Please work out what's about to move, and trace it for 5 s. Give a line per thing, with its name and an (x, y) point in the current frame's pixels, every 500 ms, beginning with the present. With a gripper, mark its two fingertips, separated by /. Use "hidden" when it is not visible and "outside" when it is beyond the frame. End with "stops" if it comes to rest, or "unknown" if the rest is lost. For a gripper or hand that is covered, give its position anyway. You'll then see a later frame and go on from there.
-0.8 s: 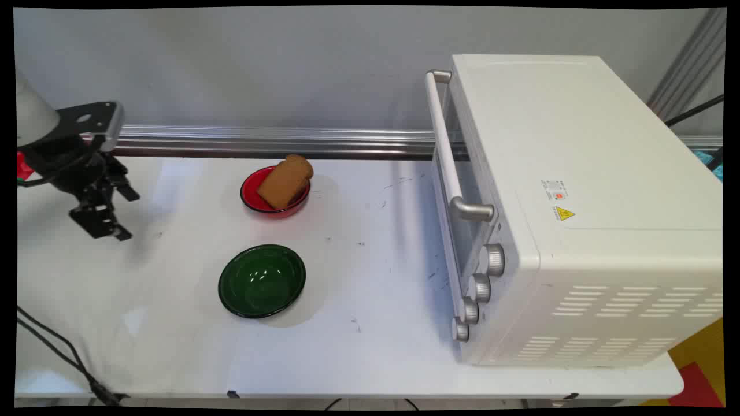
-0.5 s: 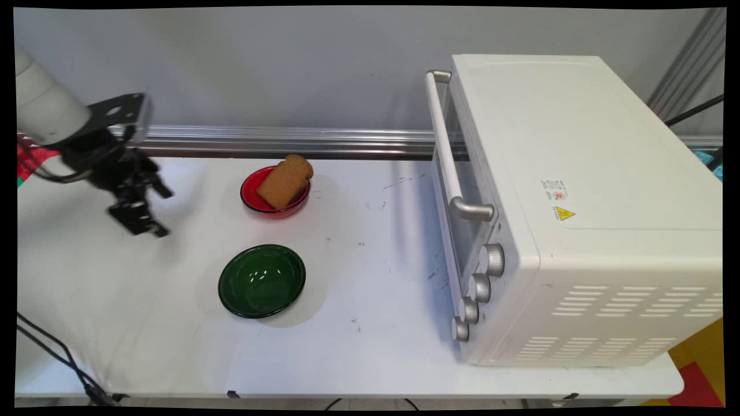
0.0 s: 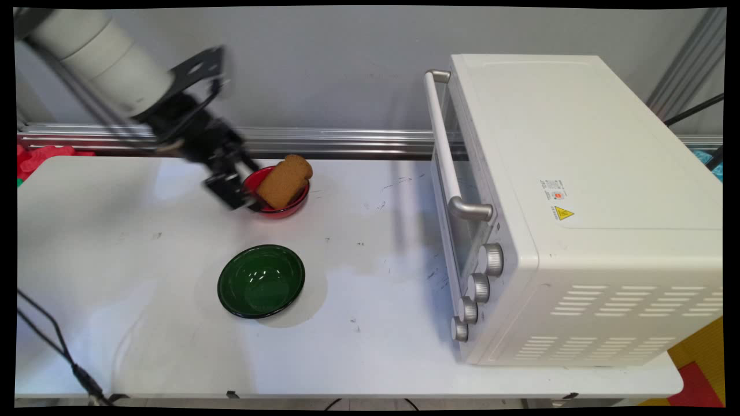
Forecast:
white oven door with glass window: (456, 181) (456, 181) (456, 181) (456, 181) (456, 181) (456, 181) (456, 181) (456, 181) (456, 181) (450, 182) (437, 184)
black robot gripper: (259, 208)/(257, 170) (352, 166)/(343, 126) (410, 135)/(398, 95) (439, 119)/(428, 79) (445, 119)/(436, 82) (447, 120)/(444, 95) (452, 123)/(449, 115) (455, 137)/(453, 131) (459, 148)/(457, 142) (453, 155)/(451, 149) (431, 162)/(429, 156)

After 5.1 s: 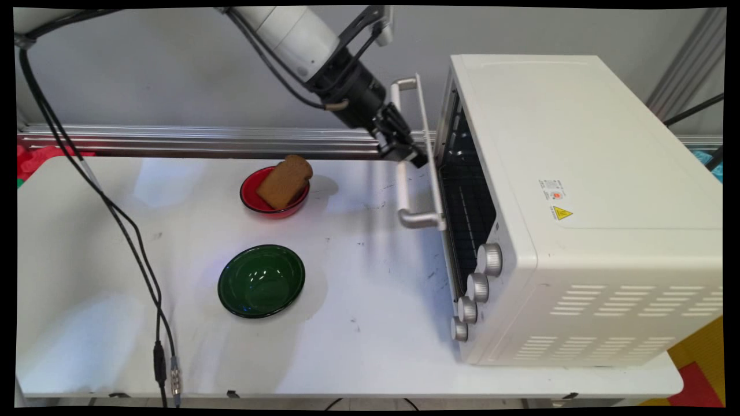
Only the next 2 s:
white oven door with glass window: (432, 185) (410, 190) (395, 198) (387, 207) (380, 215)
black robot gripper: (423, 164)/(422, 158) (386, 179)/(386, 173) (360, 191)/(360, 185) (344, 201)/(345, 195) (331, 209)/(332, 203)

